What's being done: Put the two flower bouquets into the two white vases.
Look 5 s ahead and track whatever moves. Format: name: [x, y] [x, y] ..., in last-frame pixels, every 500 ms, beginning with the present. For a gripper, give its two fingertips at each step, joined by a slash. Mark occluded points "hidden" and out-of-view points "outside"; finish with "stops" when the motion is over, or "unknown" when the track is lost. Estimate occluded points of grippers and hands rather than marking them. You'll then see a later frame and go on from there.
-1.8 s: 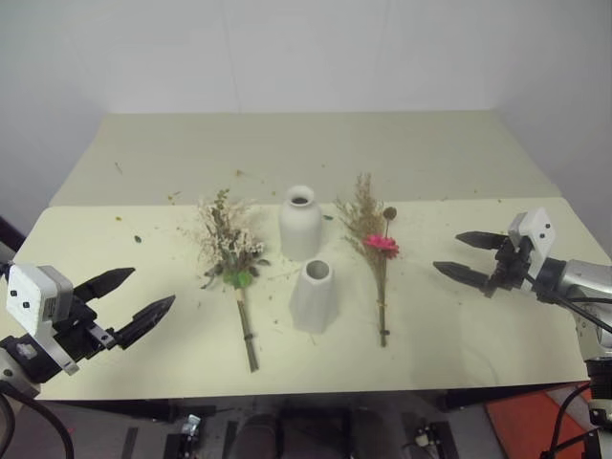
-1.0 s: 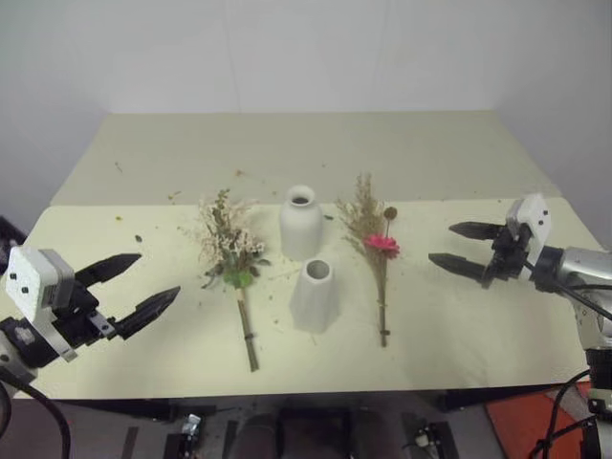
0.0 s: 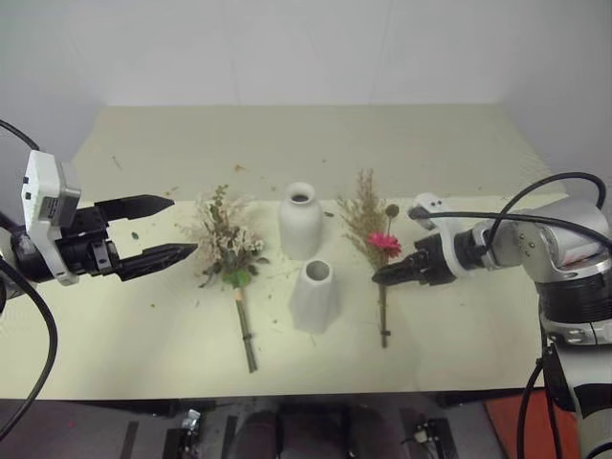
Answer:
dried grass bouquet with bright pink flower: [375, 242] [367, 241] [364, 237] [386, 138] [363, 43] [306, 26] [281, 50] [290, 52] [287, 65] [275, 91] [289, 112]
bouquet of pale roses and white flowers: [232, 263] [224, 264] [222, 263] [221, 264] stops
left gripper: [175, 202]/[198, 246] [180, 214]/[202, 257] [178, 219]/[201, 261] [173, 203]/[198, 243] [180, 191]/[202, 229] [192, 190]/[211, 227] [195, 190]/[214, 227] [196, 191]/[214, 228] stops
right gripper: [377, 271]/[371, 279] [371, 272]/[366, 283] [377, 264]/[375, 273] [386, 186]/[384, 191] [349, 99]/[344, 103] [291, 79]/[286, 82] [272, 108]/[267, 111] [278, 110]/[273, 112] [280, 120]/[275, 123] [279, 146]/[274, 149] [291, 162]/[271, 172]

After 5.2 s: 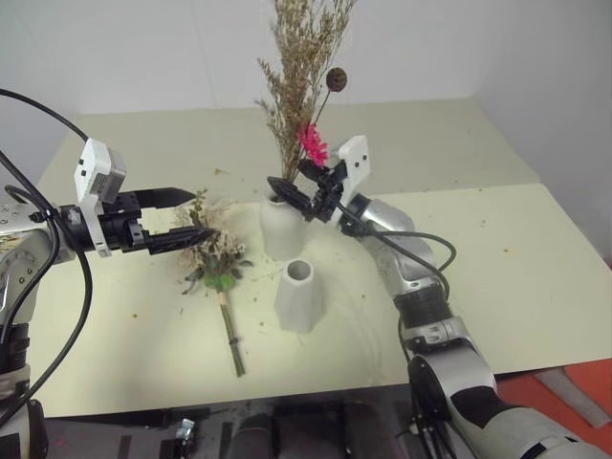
dried grass bouquet with bright pink flower: [299, 117] [304, 117] [308, 116] [313, 116] stops
bouquet of pale roses and white flowers: [216, 265] [217, 265] [220, 264] [223, 262] [224, 260] [201, 233] [191, 99] [274, 69] [320, 77] [329, 96] [332, 137]
left gripper: [196, 196]/[215, 232] [190, 217]/[211, 249] [191, 260]/[214, 284] [217, 289]/[236, 304] [227, 279]/[233, 285] [202, 257]/[207, 261] [219, 158]/[223, 162] [298, 131]/[302, 135] [344, 144]/[348, 147] [347, 164]/[351, 167] [340, 213]/[344, 216]
right gripper: [298, 164]/[267, 179] [313, 170]/[290, 203] [334, 185]/[326, 227] [340, 187]/[347, 238] [337, 193]/[347, 248] [345, 194]/[354, 248] [367, 201]/[377, 253] [379, 209]/[390, 260] [381, 217]/[393, 268] [380, 218]/[391, 271] [378, 222]/[390, 274]

